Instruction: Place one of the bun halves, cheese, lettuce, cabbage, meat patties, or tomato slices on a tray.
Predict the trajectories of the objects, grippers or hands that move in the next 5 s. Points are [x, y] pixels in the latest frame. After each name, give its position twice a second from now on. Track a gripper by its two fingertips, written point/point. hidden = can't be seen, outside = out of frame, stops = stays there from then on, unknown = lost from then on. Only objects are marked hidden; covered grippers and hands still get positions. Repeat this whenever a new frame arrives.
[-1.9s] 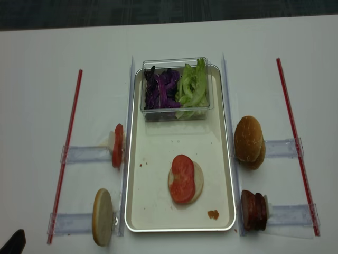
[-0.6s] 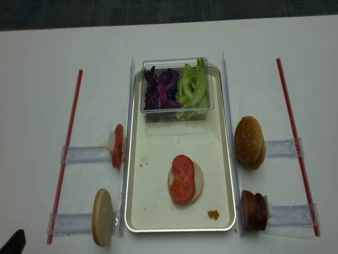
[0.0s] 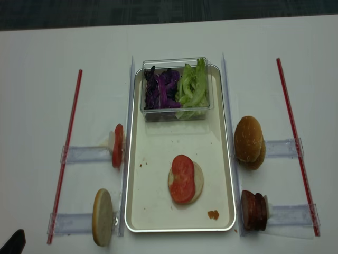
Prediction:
right gripper: outside outside outside outside [322, 150]/[337, 167] [301, 156]/[334, 176] [266, 184]/[317, 194] [231, 212]/[301, 213] [224, 207]/[294, 208] [226, 202]/[295, 204] [221, 201]/[289, 203]

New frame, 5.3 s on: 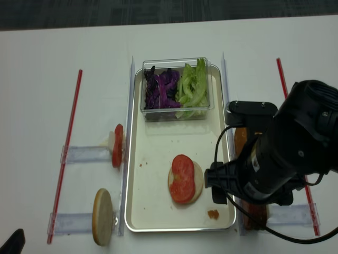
round pink meat slice: [247, 210] [247, 210] [247, 210] [247, 210] [247, 210] [247, 210] [247, 210] [247, 210] [239, 203] [231, 197] [219, 189]
right gripper: [219, 201]/[286, 203] [215, 205]/[280, 206] [212, 203]/[272, 205] [220, 204]/[269, 204] [220, 206]/[267, 205] [228, 209]/[260, 207] [239, 212]/[252, 211] [243, 210]/[249, 209] [235, 202]/[242, 202] [228, 195]/[236, 194] [217, 186]/[224, 187]

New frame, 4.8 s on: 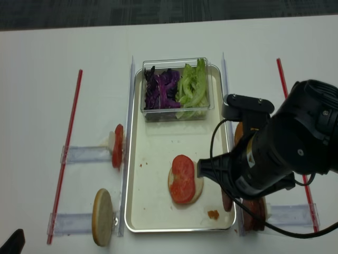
round pink meat slice: [227, 193] [208, 185] [190, 193] [180, 184] [169, 173] [173, 175] [180, 172] [181, 179] stops
right gripper: [224, 190]/[231, 189] [206, 182]/[213, 184] [188, 188]/[195, 193] [179, 181]/[185, 185] [169, 171]/[175, 175] [174, 172]/[179, 177] [182, 169]/[186, 173] [181, 175]/[185, 179] [180, 176]/[185, 181] [180, 174]/[187, 180] [179, 171]/[189, 179]

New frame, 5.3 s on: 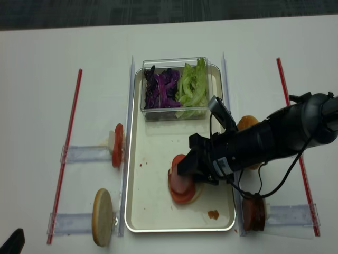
right gripper: [178, 169]/[191, 179] [182, 167]/[194, 176] [185, 165]/[197, 174] [190, 160]/[202, 168] [205, 151]/[219, 155] [228, 139]/[243, 138] [242, 125]/[259, 123] [279, 120]/[297, 117] [318, 119]/[336, 117] [335, 161]/[337, 164] outside

